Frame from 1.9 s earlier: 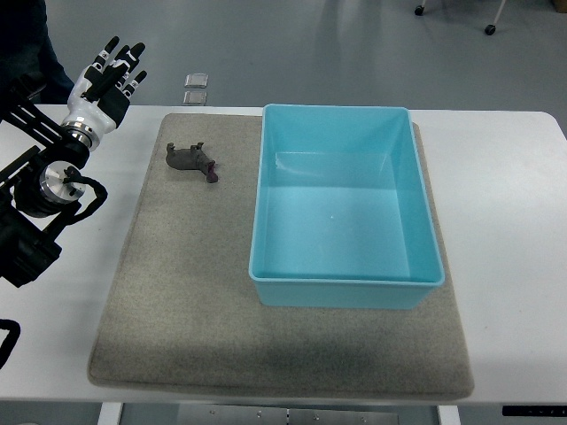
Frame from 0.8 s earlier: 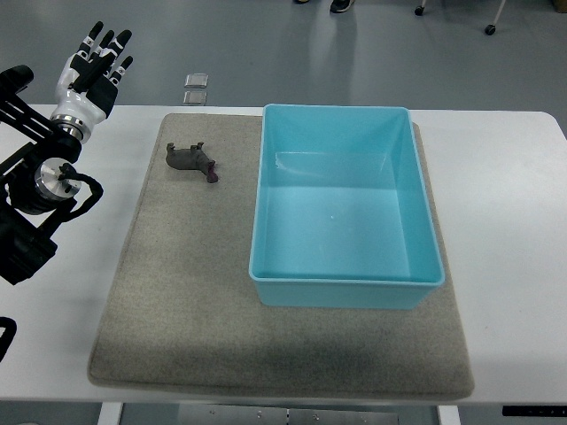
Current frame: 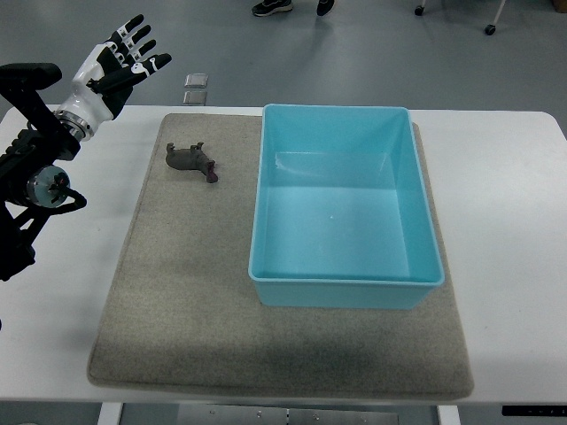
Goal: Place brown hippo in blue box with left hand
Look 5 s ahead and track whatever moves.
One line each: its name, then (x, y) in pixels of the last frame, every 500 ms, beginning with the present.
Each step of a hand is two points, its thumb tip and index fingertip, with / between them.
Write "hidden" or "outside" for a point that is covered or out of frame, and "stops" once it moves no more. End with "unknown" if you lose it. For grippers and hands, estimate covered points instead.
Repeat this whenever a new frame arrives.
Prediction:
brown toy hippo: (191, 161) (191, 161) (191, 161) (191, 161) (191, 161) (191, 161) (191, 162) (190, 162) (190, 160) (212, 107) (291, 117)
black and white robot hand: (169, 58)/(142, 17) (184, 83)/(167, 27) (204, 153)/(209, 94) (198, 162)/(206, 111) (193, 171)/(204, 125) (191, 173)/(204, 134) (191, 171)/(202, 143) (192, 170)/(200, 148) (193, 166)/(199, 146) (214, 115)/(221, 92) (290, 126)/(305, 102)

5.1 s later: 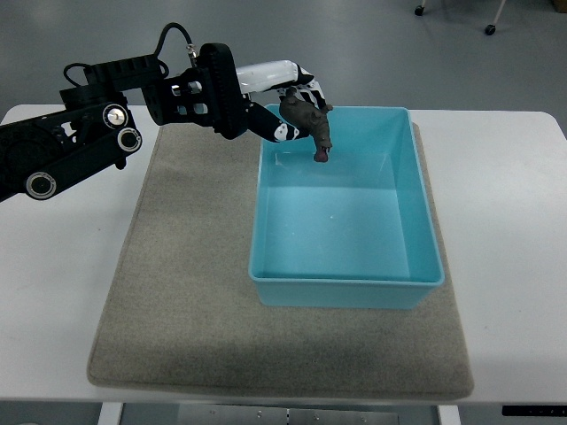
brown toy hippo: (308, 122) (347, 213) (349, 231) (352, 228) (349, 228) stops
black and white robot hand: (307, 132)/(323, 107) (344, 222)/(365, 204) (346, 240)/(366, 224) (346, 232)/(383, 190) (310, 162)/(316, 117) (275, 91)/(249, 45) (228, 59)/(189, 25) (190, 55)/(152, 37) (183, 66)/(152, 48) (173, 62)/(143, 44) (155, 59)/(124, 47)

